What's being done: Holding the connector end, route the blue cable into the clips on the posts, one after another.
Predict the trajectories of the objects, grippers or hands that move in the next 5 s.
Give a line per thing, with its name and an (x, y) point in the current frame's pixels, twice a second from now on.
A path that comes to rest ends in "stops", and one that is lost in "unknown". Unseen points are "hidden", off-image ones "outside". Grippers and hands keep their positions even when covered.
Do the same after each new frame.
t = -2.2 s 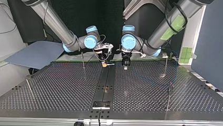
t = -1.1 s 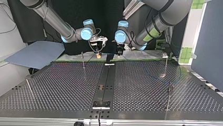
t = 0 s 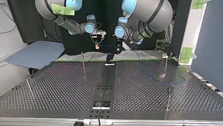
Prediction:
blue cable with connector: (149, 75) (145, 71) (142, 66) (140, 64) (138, 62) (136, 61) (135, 61) (134, 62) (132, 62) (130, 63) (129, 64)
robot's left gripper: (118, 49) (116, 45) (112, 39) (108, 35) (104, 38) (100, 39) (97, 41) (94, 43) (93, 42) (89, 46) (89, 48)
robot's right gripper: (98, 46) (96, 39) (92, 41) (88, 41) (86, 38) (81, 40) (75, 44) (75, 45) (73, 45) (71, 46) (68, 48)

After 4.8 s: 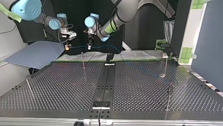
blue cable with connector: (129, 64) (129, 64) (128, 65) (127, 66) (127, 67) (127, 67) (127, 66) (128, 66) (126, 66) stops
robot's left gripper: (89, 48) (89, 48) (88, 50) (88, 52) (89, 53) (89, 53) (89, 52) (89, 51) (87, 52) stops
robot's right gripper: (69, 47) (67, 49) (66, 52) (66, 53) (65, 54) (64, 52) (66, 51) (67, 50) (64, 51) (64, 53) (63, 54)

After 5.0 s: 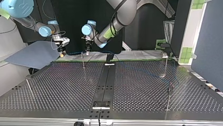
blue cable with connector: (126, 67) (127, 67) (126, 67) (126, 68) (126, 68) (126, 68) (126, 69) (125, 71) (124, 72) (123, 71) (124, 69)
robot's left gripper: (87, 53) (88, 55) (90, 54) (87, 57) (88, 59) (89, 56) (90, 58) (90, 61) (95, 65) (94, 64) (94, 61)
robot's right gripper: (63, 54) (64, 55) (64, 55) (64, 57) (64, 58) (65, 58) (64, 58) (63, 60) (59, 60) stops

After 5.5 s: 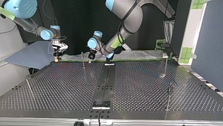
robot's left gripper: (90, 60) (90, 56) (89, 52) (86, 49) (84, 50) (82, 50) (83, 50) (82, 49) (82, 48) (85, 49) (87, 50)

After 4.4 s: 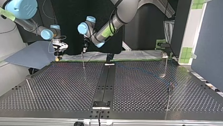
robot's left gripper: (85, 49) (87, 50) (87, 50) (86, 49) (83, 50) (88, 58) (94, 65) (96, 67) (102, 63) (109, 56) (112, 51)

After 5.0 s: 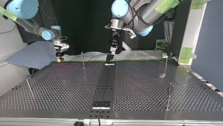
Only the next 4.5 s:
robot's left gripper: (112, 51) (115, 46) (119, 39) (123, 31) stops
robot's right gripper: (61, 59) (58, 63) (52, 68) (55, 63) (57, 62) stops

